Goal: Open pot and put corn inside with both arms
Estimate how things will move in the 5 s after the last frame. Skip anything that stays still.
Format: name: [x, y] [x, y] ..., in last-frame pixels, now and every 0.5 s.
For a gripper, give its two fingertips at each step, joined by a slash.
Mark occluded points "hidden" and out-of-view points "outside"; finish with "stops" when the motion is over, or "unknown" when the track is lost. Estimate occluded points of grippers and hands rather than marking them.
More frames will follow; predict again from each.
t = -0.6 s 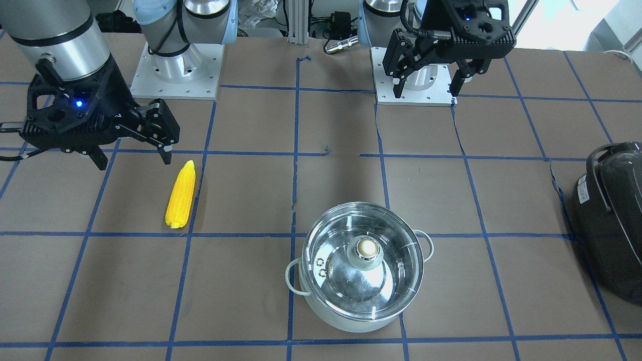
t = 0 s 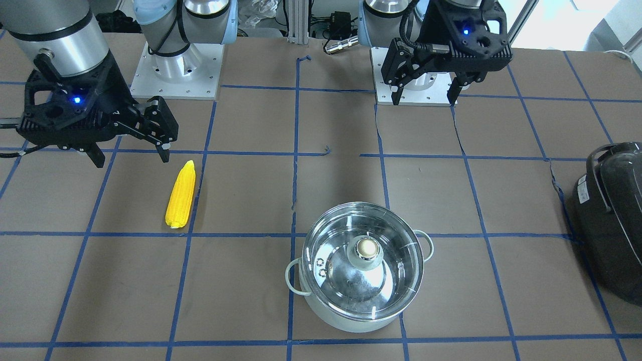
yellow corn cob: [181, 196] [181, 196] [181, 196] [181, 196] [181, 196] [181, 196] [181, 197] [181, 199] [237, 218] [302, 239] [338, 251]
glass pot lid with knob: [362, 259] [362, 259] [362, 259] [362, 259] [362, 259] [362, 259] [411, 258] [497, 256] [501, 255] [490, 254] [485, 254]
robot's left gripper: [447, 101]/[396, 102] [444, 117]/[393, 118] [433, 190]/[383, 194] [405, 254]/[359, 258] [390, 258]/[348, 261] [368, 249]/[344, 250] [428, 255]/[401, 255] [521, 250]/[496, 246] [511, 253]/[491, 248] [501, 252]/[481, 247] [530, 247]/[490, 237]
robot's right gripper: [166, 160]/[106, 164] [168, 166]/[112, 170] [180, 172]/[131, 176] [189, 183]/[145, 184] [187, 194]/[149, 193] [194, 200]/[159, 199] [195, 204]/[162, 203] [189, 210]/[172, 210] [212, 219]/[196, 220] [302, 244]/[281, 244] [364, 257]/[345, 257]

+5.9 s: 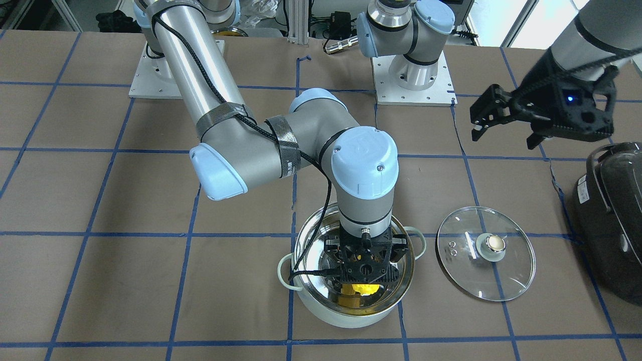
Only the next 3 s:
robot's left gripper: [525, 146]/[475, 139] [474, 130]/[422, 128] stops
robot's right gripper: [378, 264]/[354, 264] [390, 259]/[343, 259] [314, 252]/[263, 253] [206, 188]/[151, 190] [184, 133]/[128, 134] [179, 131]/[121, 131] [178, 132]/[120, 132]

